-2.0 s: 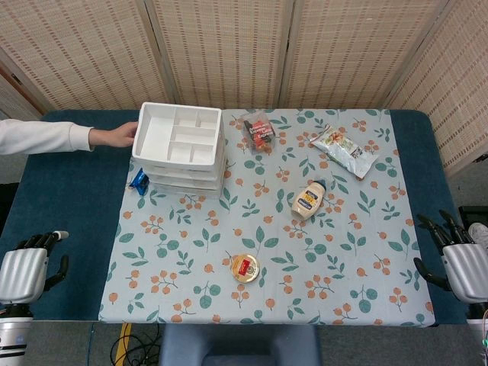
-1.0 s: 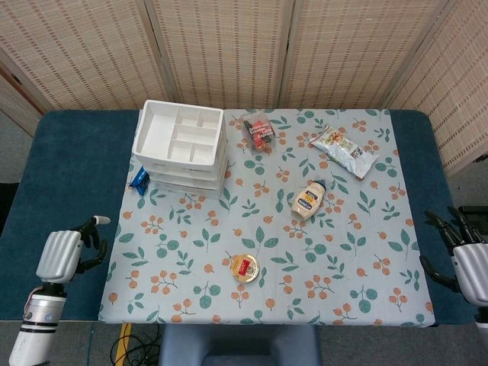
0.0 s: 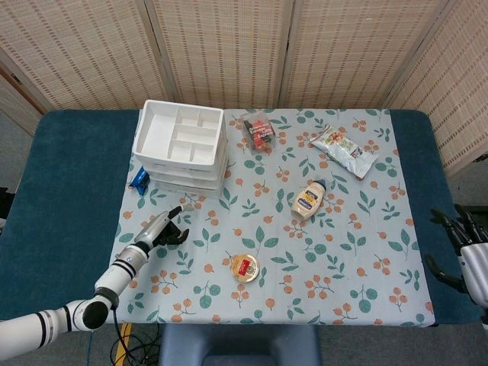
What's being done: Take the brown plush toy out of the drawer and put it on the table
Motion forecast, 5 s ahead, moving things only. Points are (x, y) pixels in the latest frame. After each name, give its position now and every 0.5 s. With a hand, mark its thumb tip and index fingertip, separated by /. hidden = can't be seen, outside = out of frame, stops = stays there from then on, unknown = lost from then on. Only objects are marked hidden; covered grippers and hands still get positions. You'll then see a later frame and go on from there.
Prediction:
left robot hand: (188, 230)/(192, 208) (191, 221)/(191, 204) (195, 215)/(191, 200) (198, 211)/(193, 197) (199, 208)/(194, 196) (197, 204)/(192, 197) (196, 202)/(191, 198) (194, 201)/(190, 198) (192, 206)/(190, 200) (188, 211)/(189, 201) (183, 207)/(183, 192)
right robot hand: (427, 255)/(432, 210) (426, 252)/(432, 207) (431, 252)/(437, 205) (434, 252)/(440, 206) (436, 253)/(442, 206) (438, 253)/(444, 207) (438, 252)/(445, 207) (437, 252)/(444, 206) (433, 251)/(439, 205) (431, 250)/(437, 204) (429, 250)/(434, 205)

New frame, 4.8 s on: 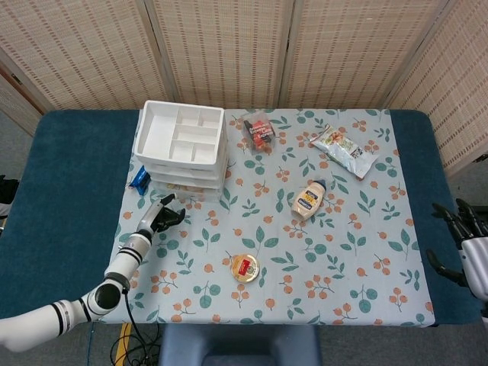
brown plush toy: hidden hidden hidden (194, 182) (193, 185) (192, 191) (192, 197) (190, 204) (189, 209) stops
clear plastic drawer: (188, 178) (188, 178) (188, 178) (188, 178) (187, 181) (186, 186) (185, 192) (185, 200) (183, 204) stops
left robot hand: (184, 210)/(184, 195) (181, 204)/(183, 188) (182, 201)/(184, 187) (184, 202)/(183, 189) (184, 204)/(183, 193) (184, 209)/(182, 197) (183, 215)/(180, 203) (181, 221)/(179, 210) (179, 226)/(177, 215) (181, 224)/(181, 208) (184, 215)/(187, 193)
right robot hand: (429, 250)/(433, 204) (429, 251)/(435, 205) (435, 251)/(442, 206) (438, 251)/(445, 205) (438, 251)/(446, 205) stops

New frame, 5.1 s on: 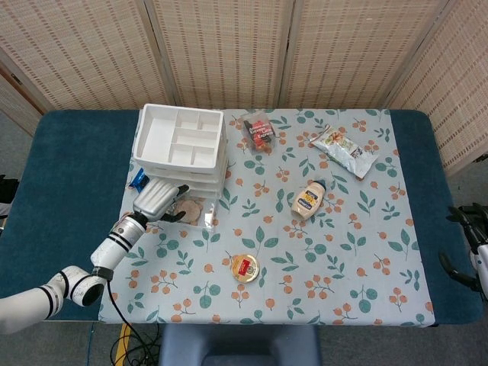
brown plush toy: (188, 210) (188, 210) (188, 210) (188, 210) (188, 211) (188, 211) (188, 211) (187, 210) (180, 209) (167, 220) (168, 247)
left robot hand: (185, 213)/(188, 190) (180, 215)/(191, 193) (177, 217)/(194, 199) (178, 218)/(197, 200) (180, 219)/(199, 203) (180, 221)/(199, 205) (181, 221)/(199, 206) (180, 220)/(198, 202) (172, 219)/(189, 198) (159, 232)/(175, 209) (159, 258)/(176, 236)

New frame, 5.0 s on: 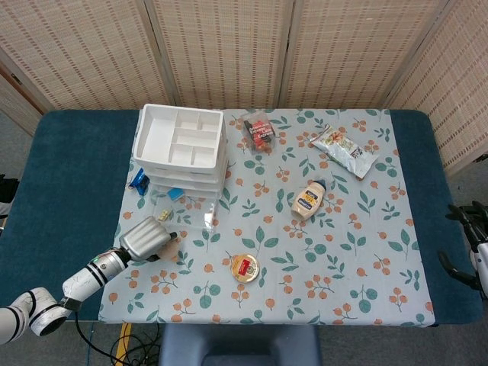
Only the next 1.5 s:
left robot hand: (159, 258)/(176, 236) (162, 249)/(175, 224) (121, 227)/(127, 200) (69, 237)/(63, 201)
right robot hand: (440, 252)/(448, 205) (440, 252)/(448, 205) (436, 252)/(442, 206) (429, 255)/(432, 209)

